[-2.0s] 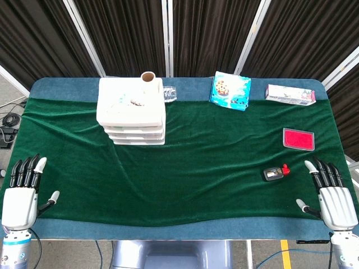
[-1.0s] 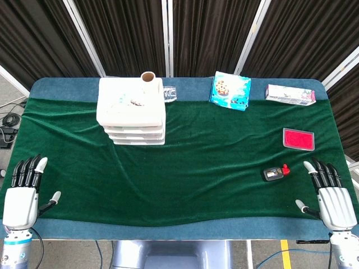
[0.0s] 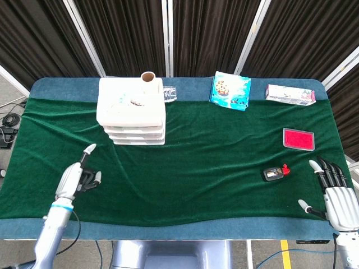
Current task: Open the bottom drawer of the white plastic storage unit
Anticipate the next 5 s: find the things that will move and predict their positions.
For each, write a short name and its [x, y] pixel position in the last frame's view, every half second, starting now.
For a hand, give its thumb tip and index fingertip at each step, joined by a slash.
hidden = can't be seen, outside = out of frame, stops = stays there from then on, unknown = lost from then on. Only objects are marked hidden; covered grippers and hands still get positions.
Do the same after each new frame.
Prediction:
left robot hand: [99, 173]/[95, 145] [123, 172]/[120, 147] [136, 170]/[133, 147] [139, 166]/[135, 145] [141, 164]/[136, 144] [142, 163]/[137, 144] [145, 163]/[139, 143] [147, 163]/[142, 143] [148, 162]/[143, 143] [149, 162]/[143, 143] [149, 163]/[146, 145]
right robot hand: [300, 201]/[310, 161] [303, 199]/[316, 159] [305, 198]/[319, 158] [305, 198]/[319, 157] [304, 198]/[317, 158] stops

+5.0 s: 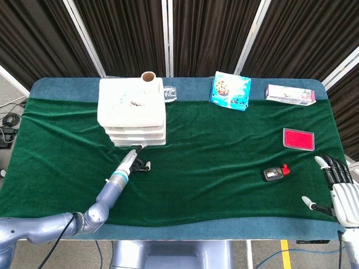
left robot hand: [149, 163]/[146, 145] [148, 164]/[148, 147] [147, 165]/[145, 146] [147, 163]/[145, 146] [148, 163]/[146, 145] [150, 163]/[148, 146] [151, 166]/[150, 149] [147, 168]/[149, 152] [142, 172]/[144, 153] [133, 169]/[135, 149] [134, 166]/[133, 148]

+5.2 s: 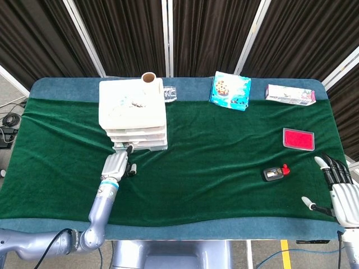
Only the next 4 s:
translucent plastic drawer: [140, 131] [140, 132] [140, 135] [140, 142] [140, 147] [141, 149] stops
left robot hand: [135, 165]/[132, 149] [135, 163]/[135, 149] [137, 165]/[139, 152] [137, 168]/[140, 158] [136, 173]/[140, 163] [137, 176]/[140, 166] [133, 173]/[136, 156] [128, 170]/[129, 143] [83, 191]/[81, 159]

